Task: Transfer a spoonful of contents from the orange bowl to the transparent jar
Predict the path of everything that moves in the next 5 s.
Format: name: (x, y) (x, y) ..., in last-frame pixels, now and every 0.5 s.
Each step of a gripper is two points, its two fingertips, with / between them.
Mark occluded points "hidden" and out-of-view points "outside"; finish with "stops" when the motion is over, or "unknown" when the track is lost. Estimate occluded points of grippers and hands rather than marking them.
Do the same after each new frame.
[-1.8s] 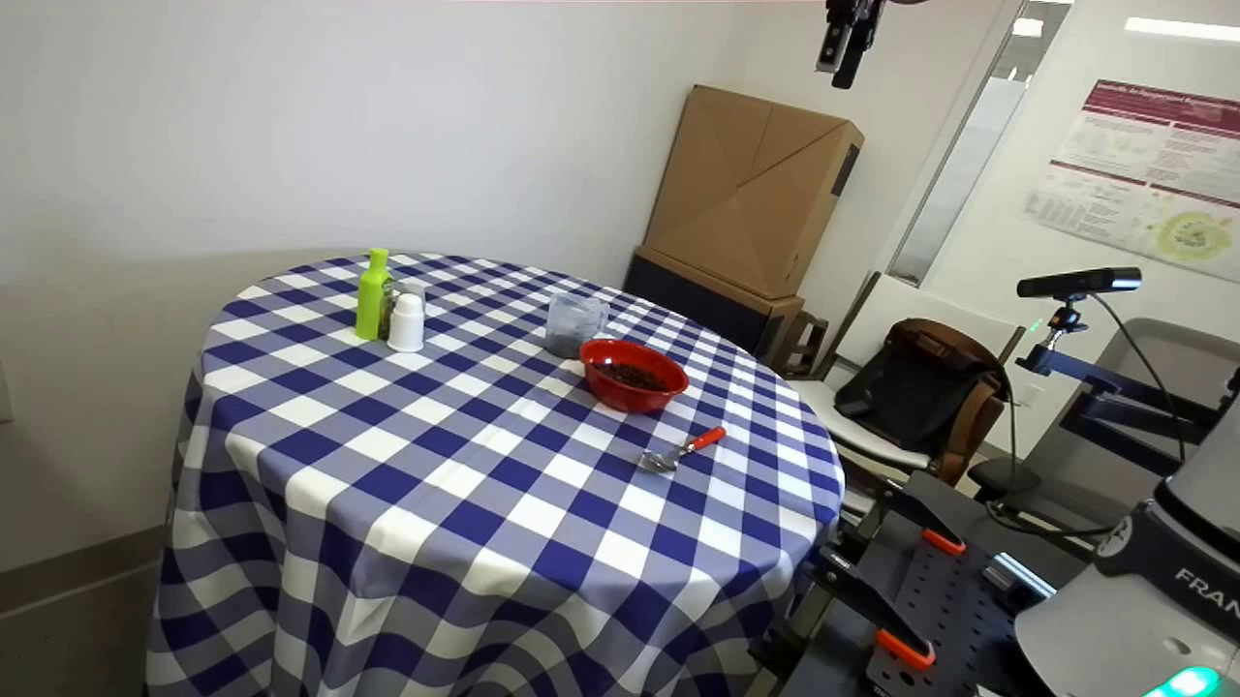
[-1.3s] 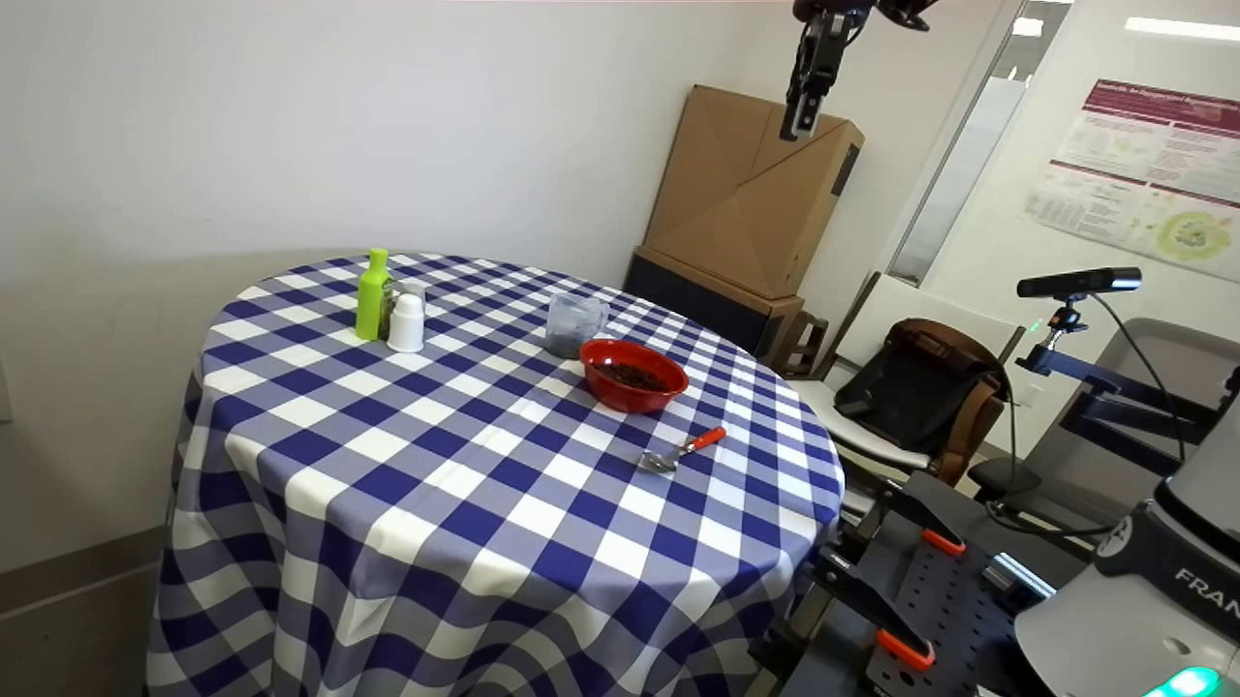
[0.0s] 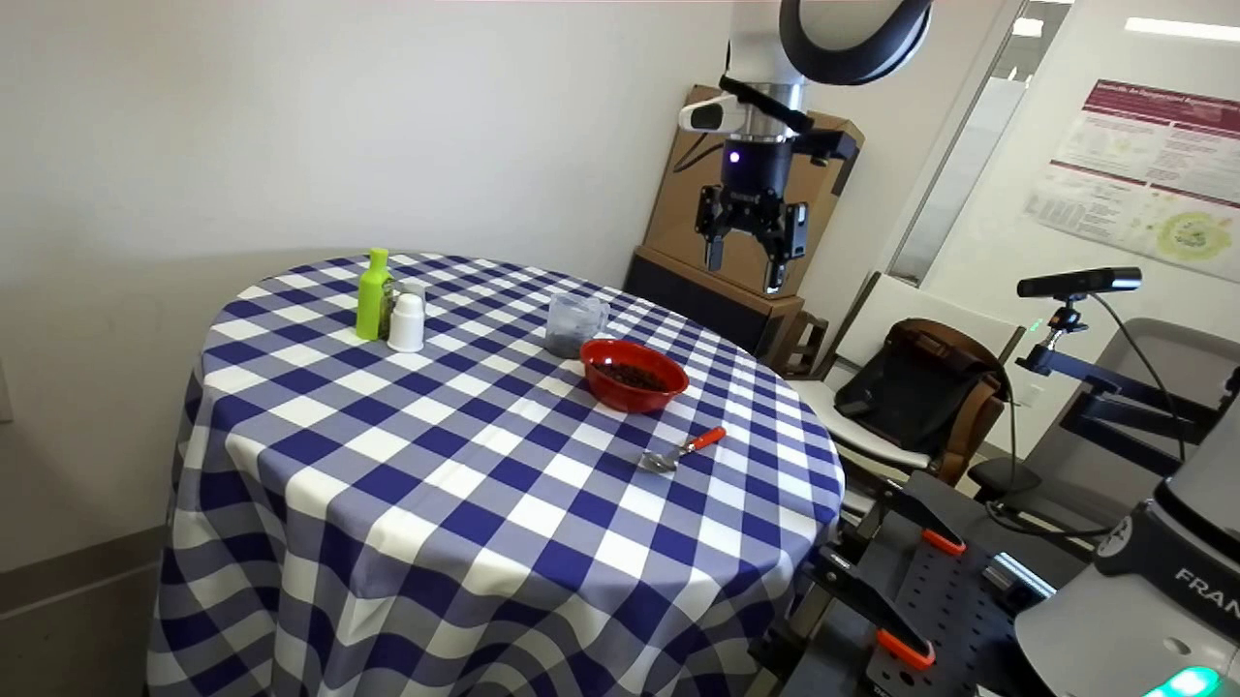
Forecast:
gripper: (714, 269)/(766, 289) (726, 297)/(775, 317) (737, 340)/(788, 361) (719, 370)/(769, 394) (706, 392)/(754, 419) (700, 402)/(746, 430) (694, 411)/(739, 439) (697, 416)/(721, 431) (696, 414)/(721, 430) (688, 401)/(732, 430) (696, 396)/(739, 425)

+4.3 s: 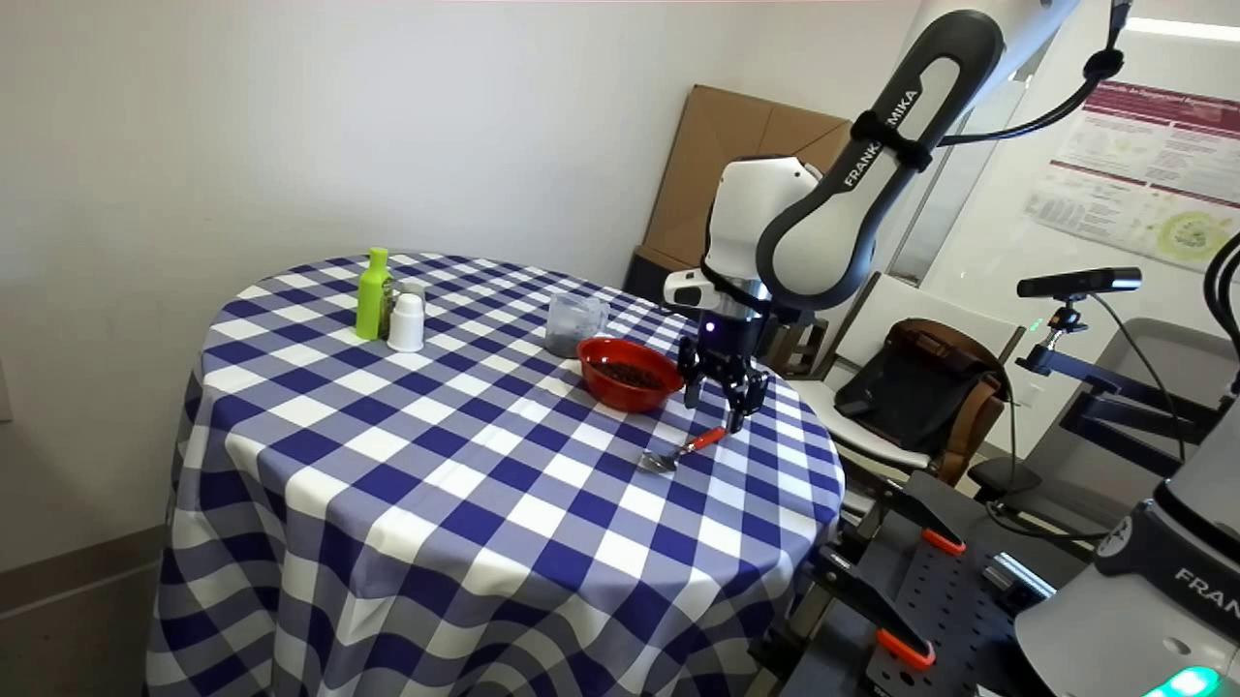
spoon with orange handle: (682, 451) (682, 451) (682, 451) (682, 451) (682, 451) (680, 451) (669, 435) (647, 393) (625, 352) (612, 314) (625, 321)
gripper: (691, 407)/(727, 431) (690, 398)/(733, 428) (708, 395)/(750, 425) (717, 408)/(761, 437) (704, 417)/(749, 448) (706, 435)/(733, 454) (710, 434)/(719, 441) (701, 410)/(710, 417) (669, 354)/(678, 361) (644, 292)/(652, 299) (661, 296)/(669, 303)

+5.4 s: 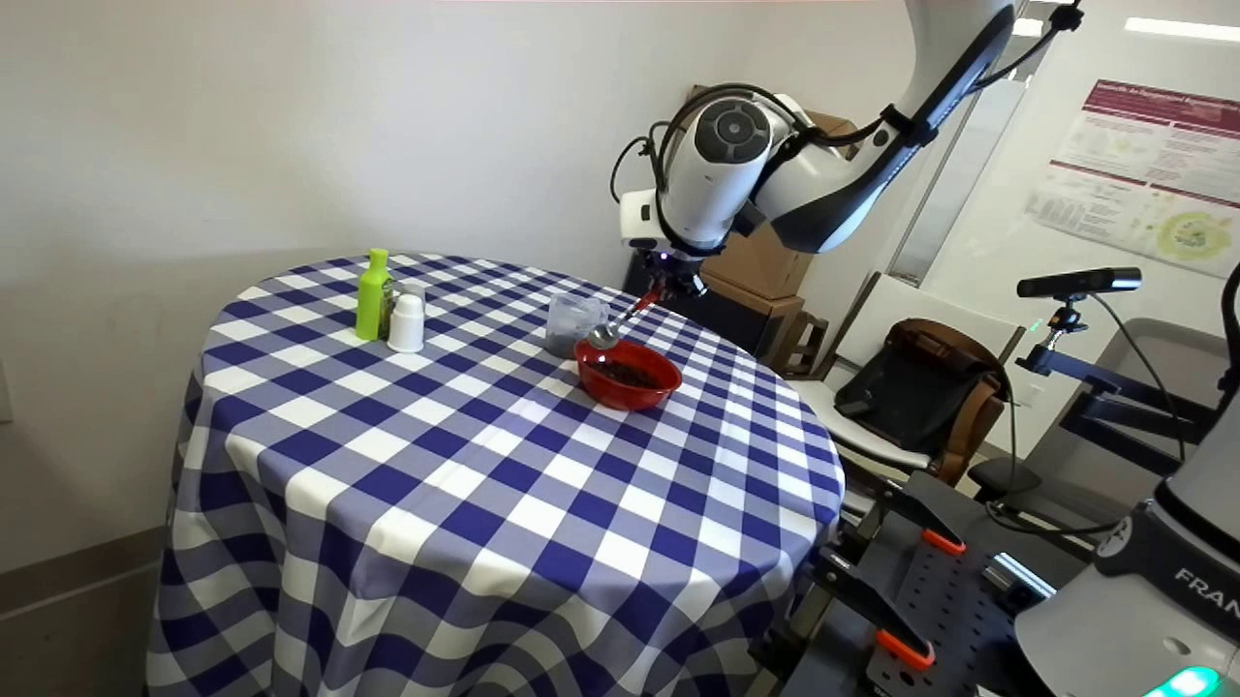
spoon with orange handle: (624, 319) (617, 317) (619, 324) (627, 342) (635, 360) (646, 364) (653, 368) (651, 370) (651, 373) (664, 378) (671, 379)
gripper: (652, 285)/(660, 292) (640, 274)/(647, 282) (647, 278)/(655, 285) (653, 296)/(661, 303) (658, 316)/(667, 322) (670, 325)/(678, 332) (684, 335)/(692, 343) (682, 344)/(689, 352) (686, 348)/(692, 356) (704, 352)/(710, 360) (705, 359)/(711, 367)

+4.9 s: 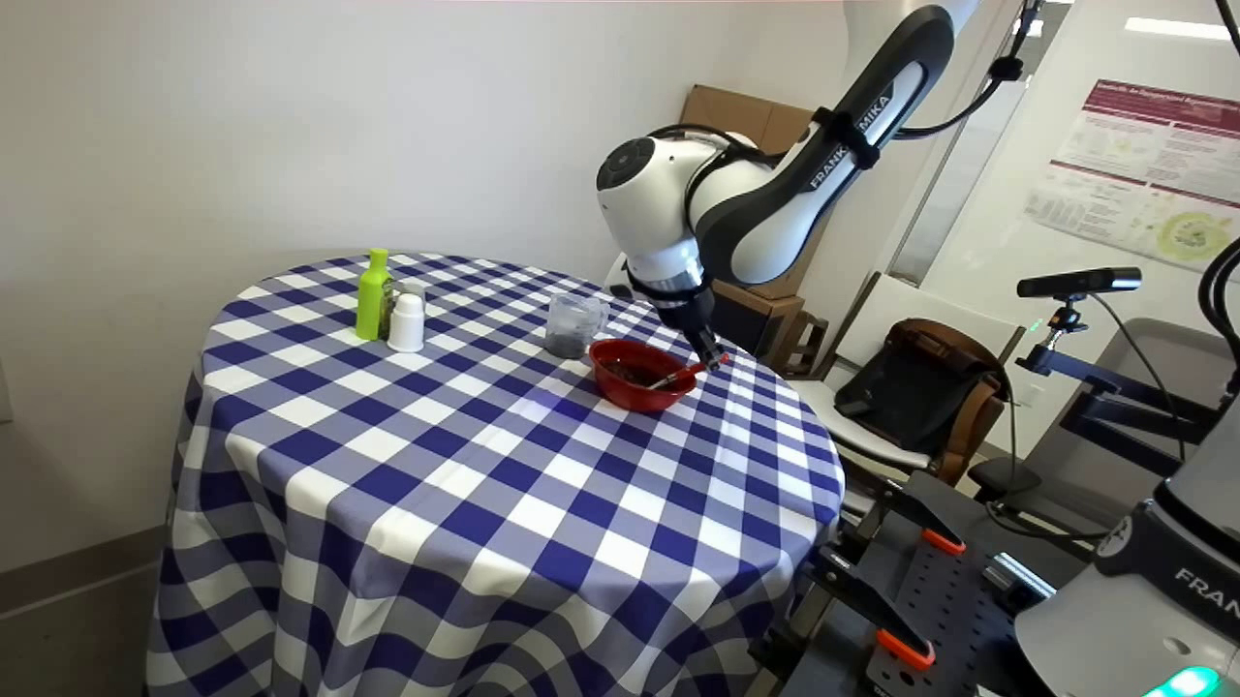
spoon with orange handle: (670, 378) (677, 387) (678, 389) (675, 384) (673, 378) (672, 372) (683, 367) (697, 362) (701, 358) (693, 353) (674, 343)
gripper: (705, 358)/(710, 365) (712, 371)/(718, 378) (712, 374)/(717, 379) (710, 368)/(714, 373) (708, 368)/(712, 374) (709, 360)/(712, 365) (719, 355)/(723, 360) (737, 352)/(741, 357) (746, 347)/(751, 351) (744, 344)/(748, 349) (719, 332)/(723, 337)

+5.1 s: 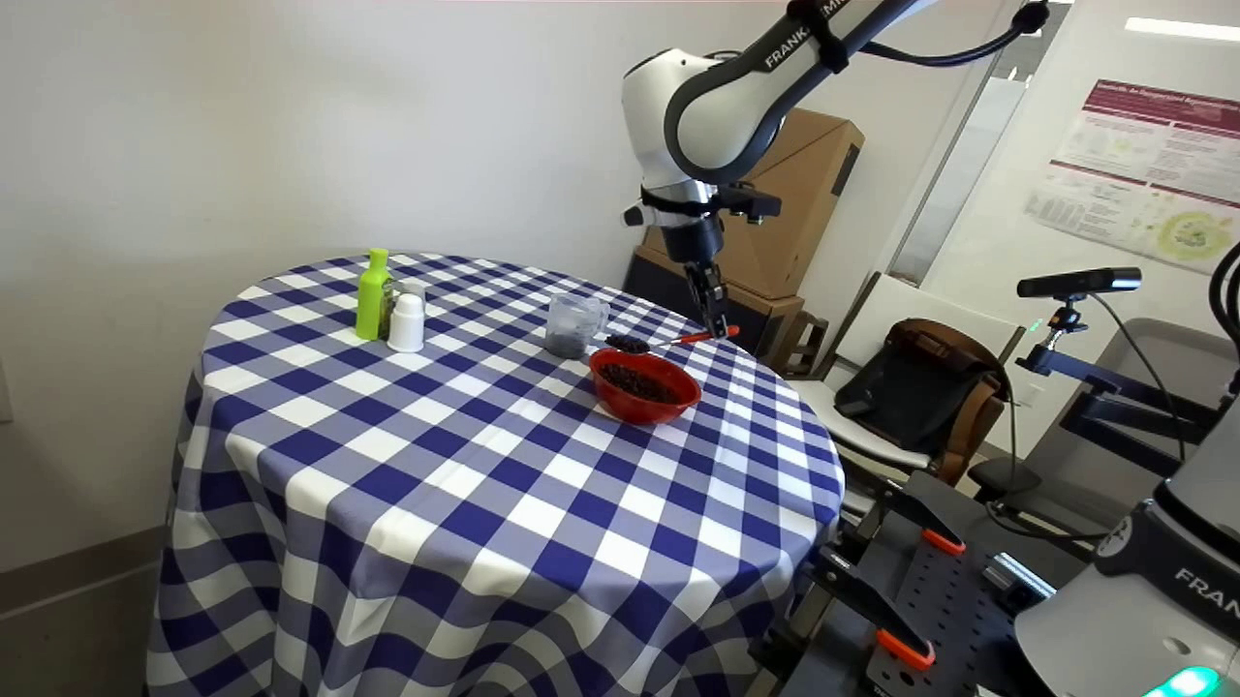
spoon with orange handle: (670, 341) (646, 326) (622, 310) (608, 301) (595, 294) (584, 293) (581, 287) (592, 283) (590, 284) (586, 280) (582, 275)
gripper: (715, 331)/(719, 335) (692, 318)/(695, 323) (668, 303)/(670, 308) (654, 293)/(655, 297) (643, 287)/(644, 292) (631, 286)/(632, 290) (630, 281)/(631, 286) (641, 276)/(642, 280) (639, 278)/(639, 283) (631, 268)/(632, 274) (628, 264)/(628, 271)

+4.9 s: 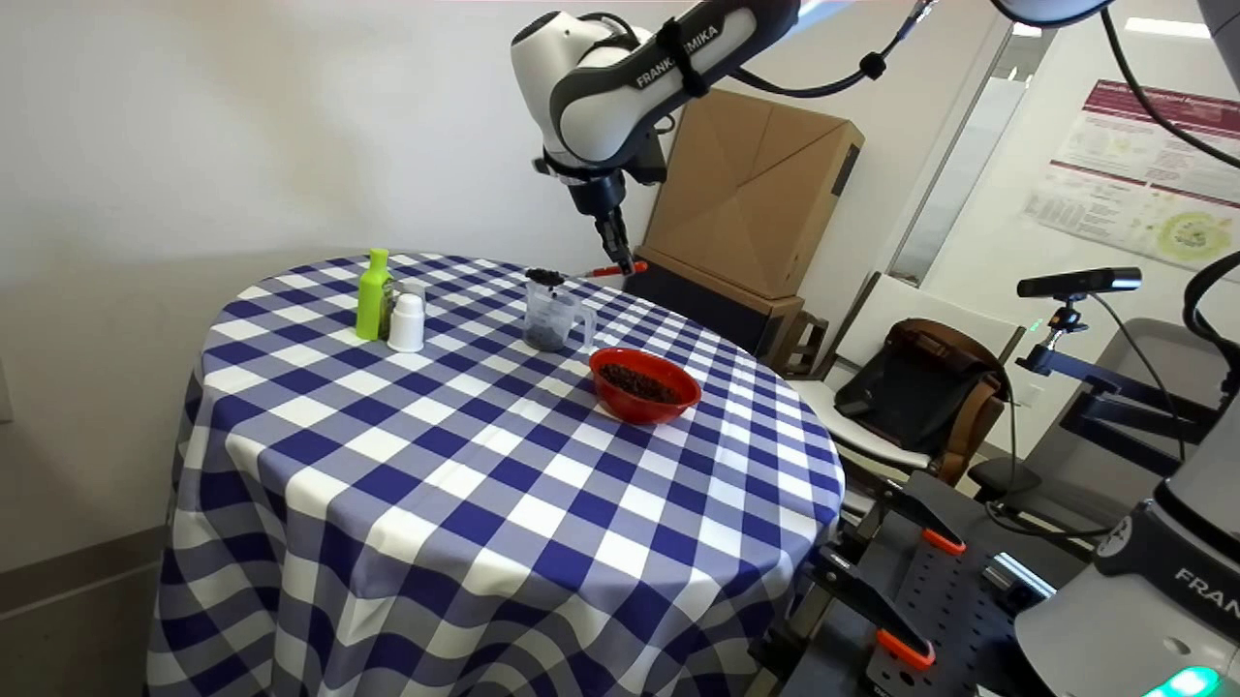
spoon with orange handle: (583, 275) (580, 275) (586, 266) (593, 257) (603, 257) (611, 272) (636, 303) (666, 325) (685, 314) (729, 346) (728, 394)
gripper: (629, 264)/(630, 270) (624, 263)/(625, 270) (627, 255)/(628, 263) (637, 241)/(639, 249) (650, 243)/(652, 252) (655, 249)/(657, 258) (679, 291)/(683, 299) (706, 310)/(711, 315) (723, 299)/(731, 303) (775, 322)/(786, 327) (769, 381)/(779, 388)

